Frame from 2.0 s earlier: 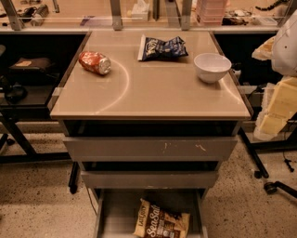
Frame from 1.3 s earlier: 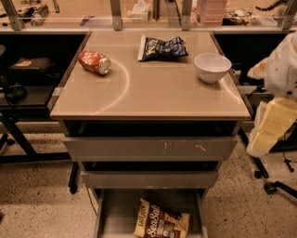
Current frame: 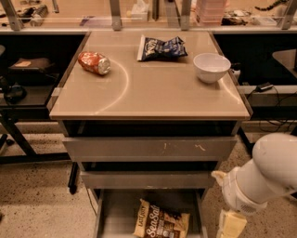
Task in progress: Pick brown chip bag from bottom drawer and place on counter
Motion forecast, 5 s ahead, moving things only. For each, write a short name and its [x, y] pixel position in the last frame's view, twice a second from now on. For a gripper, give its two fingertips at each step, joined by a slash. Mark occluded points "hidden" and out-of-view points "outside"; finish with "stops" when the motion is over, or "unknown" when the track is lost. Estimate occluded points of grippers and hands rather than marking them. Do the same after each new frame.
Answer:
robot gripper with yellow fingers: [212, 174]/[222, 236] [213, 174]/[223, 236] [209, 185]/[216, 236] [203, 199]/[208, 236] [199, 210]/[204, 236] [197, 215]/[201, 236] [194, 217]/[197, 236] [190, 211]/[191, 236] [186, 207]/[186, 236] [183, 204]/[183, 236] [180, 203]/[178, 236]

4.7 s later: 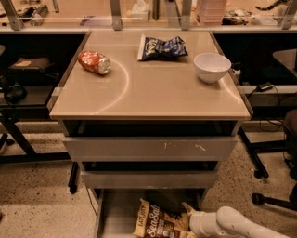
brown chip bag: [162, 224] [162, 224] [162, 224] [162, 224] [162, 223] [161, 222] [164, 222] [169, 221] [179, 217] [185, 215] [184, 214]
robot gripper with yellow fingers: [182, 203]/[181, 236] [179, 203]/[176, 236] [175, 205]/[172, 236] [173, 208]/[170, 236] [170, 212]/[168, 236] [168, 217]/[166, 233] [170, 219]/[169, 230] [175, 217]/[175, 227] [187, 213]/[188, 224] [194, 209]/[195, 221] [192, 208]/[194, 221]

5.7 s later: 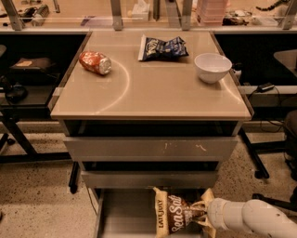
brown chip bag: [183, 213] [180, 199] [180, 185] [179, 167] [173, 138] [167, 128] [164, 116] [161, 104] [159, 91] [160, 82] [161, 74]
robot gripper with yellow fingers: [190, 207]/[193, 220] [188, 191]/[191, 204] [190, 177]/[193, 192] [191, 158]/[194, 174] [186, 125]/[189, 143] [181, 112]/[183, 131] [179, 98]/[180, 118] [178, 85]/[180, 105] [178, 71]/[180, 92] [179, 66]/[177, 86] [179, 63]/[174, 81]

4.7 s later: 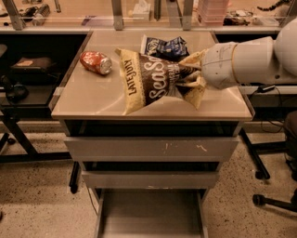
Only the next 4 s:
brown chip bag: [161, 79] [161, 72] [158, 63] [155, 57] [156, 61] [158, 65] stops
robot gripper with yellow fingers: [179, 64]/[176, 84] [179, 62]/[173, 80] [174, 55]/[167, 70] [169, 50]/[163, 64] [171, 55]/[165, 69] [173, 60]/[166, 74] [174, 62]/[167, 76] [176, 58]/[166, 81] [181, 47]/[165, 96]

